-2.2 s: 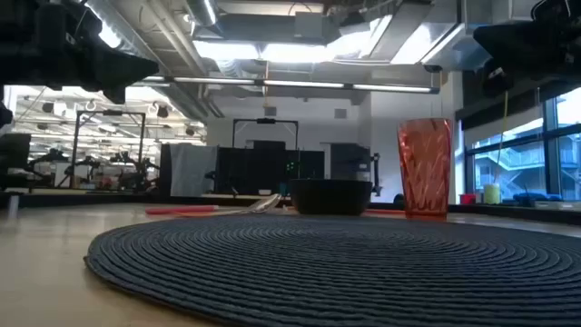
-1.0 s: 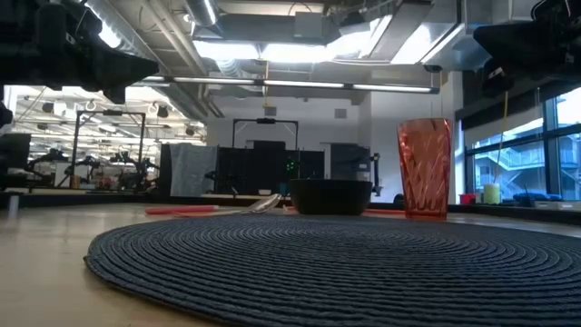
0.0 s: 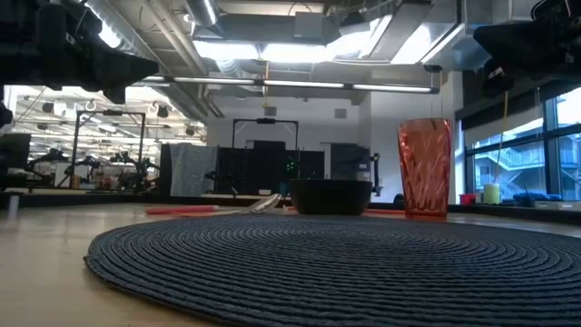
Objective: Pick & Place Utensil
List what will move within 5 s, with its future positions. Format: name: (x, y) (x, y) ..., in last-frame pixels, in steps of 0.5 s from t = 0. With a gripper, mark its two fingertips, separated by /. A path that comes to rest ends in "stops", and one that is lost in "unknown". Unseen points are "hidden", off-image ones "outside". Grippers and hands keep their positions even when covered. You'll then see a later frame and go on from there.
robot's right gripper: (476, 32)/(475, 33) (476, 32)/(475, 33) (476, 32)/(475, 33) (476, 32)/(475, 33) (473, 45)/(472, 46) (473, 50)/(472, 51) (473, 47)/(472, 48) (475, 5)/(474, 6) (434, 11)/(433, 13) (449, 63)/(441, 63) (449, 87)/(434, 88)

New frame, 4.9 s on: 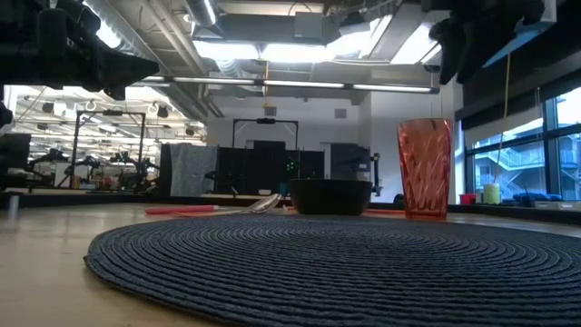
red translucent cup: (425, 168) (425, 168) (425, 168) (426, 166) (431, 155) (442, 153) (452, 151) stops
robot's right gripper: (453, 83)/(438, 84) (441, 110)/(427, 111) (437, 137)/(426, 136) (434, 150)/(429, 149) (436, 125)/(435, 125) (465, 82)/(463, 82) (471, 122)/(469, 123) (468, 117)/(460, 120) (467, 59)/(440, 73) outside outside

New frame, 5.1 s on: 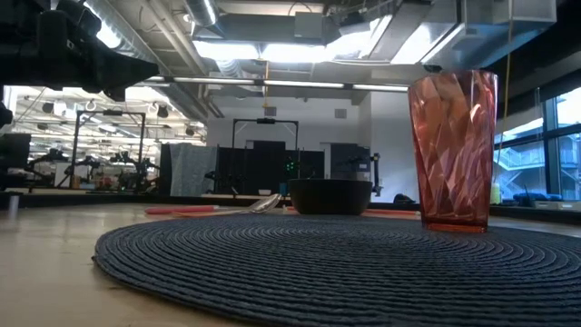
robot's left gripper: (158, 70)/(158, 70) (158, 70)/(158, 70) (158, 67)/(158, 67) (157, 66)/(157, 65) (163, 65)/(163, 64) (164, 98)/(164, 98) (165, 90)/(165, 90) (165, 93)/(165, 93) (171, 59)/(171, 59) (281, 107)/(282, 107) (321, 156)/(321, 157)
robot's right gripper: outside outside outside (502, 1)/(502, 1) outside (484, 5)/(483, 5) (483, 25)/(483, 26) (480, 33)/(479, 34) (473, 34)/(473, 35) (473, 37)/(473, 37) (472, 44)/(472, 44)

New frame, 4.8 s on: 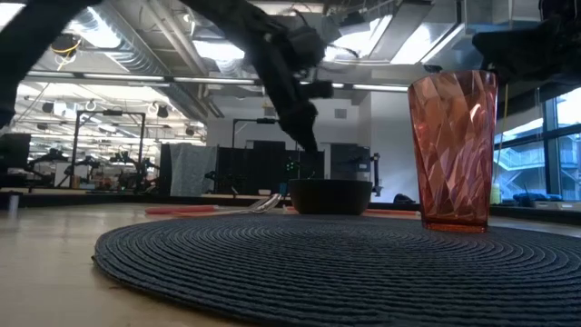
black bowl: (330, 197) (330, 197) (330, 197) (329, 195) (321, 185) (296, 114) (259, 4) (211, 5) (174, 25) (163, 43) (175, 54)
robot's left gripper: (315, 153)/(316, 154) (313, 163)/(309, 164) (313, 178)/(308, 180) (312, 188)/(308, 192) (310, 189)/(310, 189) (293, 88)/(293, 87) outside outside outside (134, 20)/(133, 20) (151, 30)/(150, 30)

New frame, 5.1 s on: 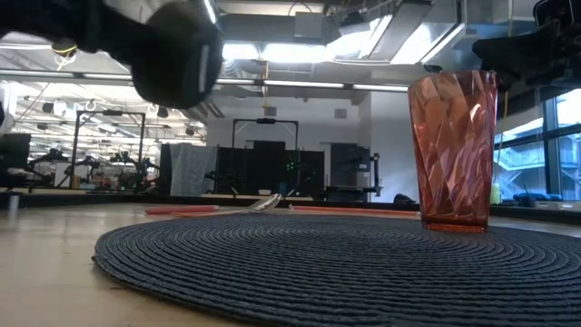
black bowl: (178, 56) (267, 99) (344, 131) (350, 163) (355, 194) stops
robot's left gripper: (163, 39)/(162, 38) (243, 90)/(243, 90) (287, 121)/(286, 121) (305, 145)/(305, 145) (302, 183)/(301, 184) (314, 168)/(303, 170) (276, 5)/(258, 5) (192, 7)/(192, 7) (150, 1)/(150, 1) (152, 25)/(152, 25) (160, 51)/(160, 51)
robot's right gripper: (473, 49)/(472, 50) (473, 51)/(472, 51) (473, 53)/(472, 54) (473, 53)/(472, 54) (473, 53)/(472, 53) (473, 53)/(472, 54) (473, 54)/(472, 54) (473, 54)/(472, 54) (473, 54)/(472, 54) (472, 56)/(472, 56) (466, 64)/(465, 65)

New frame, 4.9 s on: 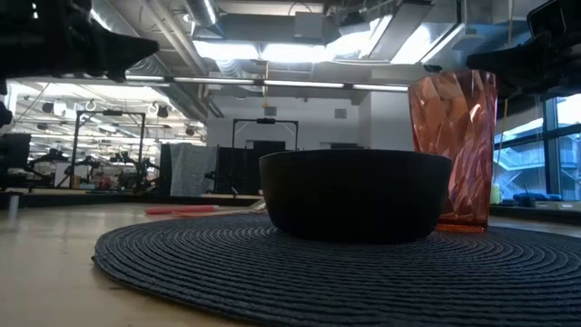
robot's right gripper: (466, 64)/(466, 64) (446, 67)/(446, 67) (403, 62)/(403, 62) (354, 157)/(355, 157) (336, 174)/(343, 177) (315, 174)/(324, 178) (320, 193)/(330, 195) (323, 209)/(333, 210) (330, 211)/(331, 211) (295, 164)/(295, 164) (277, 11)/(277, 11)

